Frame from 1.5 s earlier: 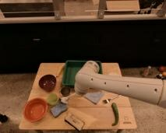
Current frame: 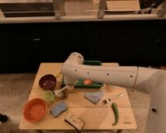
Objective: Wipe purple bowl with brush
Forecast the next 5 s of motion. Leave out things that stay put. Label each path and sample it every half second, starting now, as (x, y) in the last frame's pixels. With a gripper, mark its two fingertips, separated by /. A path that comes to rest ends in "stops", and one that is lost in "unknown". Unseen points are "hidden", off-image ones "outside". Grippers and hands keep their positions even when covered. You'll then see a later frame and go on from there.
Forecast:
white dish brush: (63, 90) (61, 88) (59, 86) (56, 82) (53, 79) (52, 79) (52, 81) (52, 81) (53, 81) (52, 77) (50, 76)
robot's right gripper: (69, 88)/(69, 87) (68, 87)/(68, 86) (66, 85)/(66, 84) (65, 81)/(65, 79) (60, 76)/(60, 75) (58, 76)/(58, 75) (57, 78)/(57, 77) (58, 78)/(58, 77) (59, 78)/(58, 77) (60, 73)/(60, 72) (54, 72)/(54, 71)

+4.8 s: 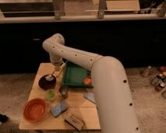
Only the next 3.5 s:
white dish brush: (52, 75) (47, 79) (51, 80) (50, 80) (48, 79) (48, 79) (52, 79) (54, 79)
robot's right gripper: (57, 71)/(57, 70) (52, 76)/(52, 75) (57, 76)/(57, 75) (61, 73)/(61, 72) (55, 72)/(55, 72) (51, 76)/(51, 75) (57, 77)/(56, 76) (61, 74)/(61, 73)

